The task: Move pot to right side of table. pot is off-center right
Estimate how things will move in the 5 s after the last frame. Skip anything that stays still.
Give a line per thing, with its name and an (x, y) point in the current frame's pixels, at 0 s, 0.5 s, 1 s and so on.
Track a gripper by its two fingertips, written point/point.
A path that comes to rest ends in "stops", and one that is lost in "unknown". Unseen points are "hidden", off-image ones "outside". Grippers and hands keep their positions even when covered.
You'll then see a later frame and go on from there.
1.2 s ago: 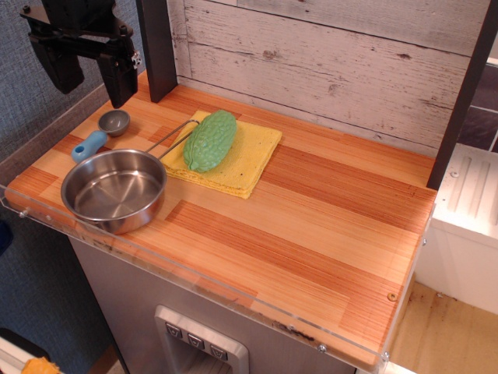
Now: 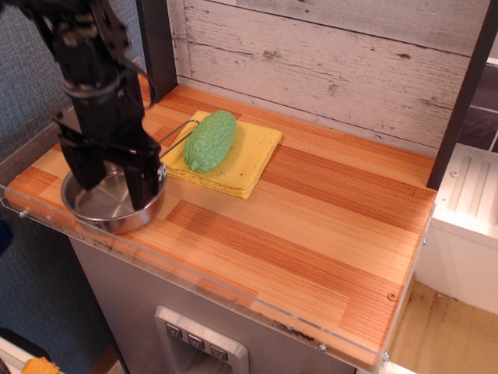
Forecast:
steel pot with wire handle: (116, 189) (115, 189) (109, 181) (102, 171) (141, 169) (232, 185) (254, 225) (258, 225) (264, 224) (271, 221) (272, 220)
black robot gripper: (93, 185)/(143, 204) (106, 200)/(153, 220) (117, 194)/(152, 209) (128, 182)/(148, 191) (179, 185)/(190, 189) (271, 213)/(281, 215) (282, 253)/(293, 261) (280, 230)/(307, 250) (238, 185)/(279, 210) (150, 126)/(200, 146) (138, 133)/(187, 154)

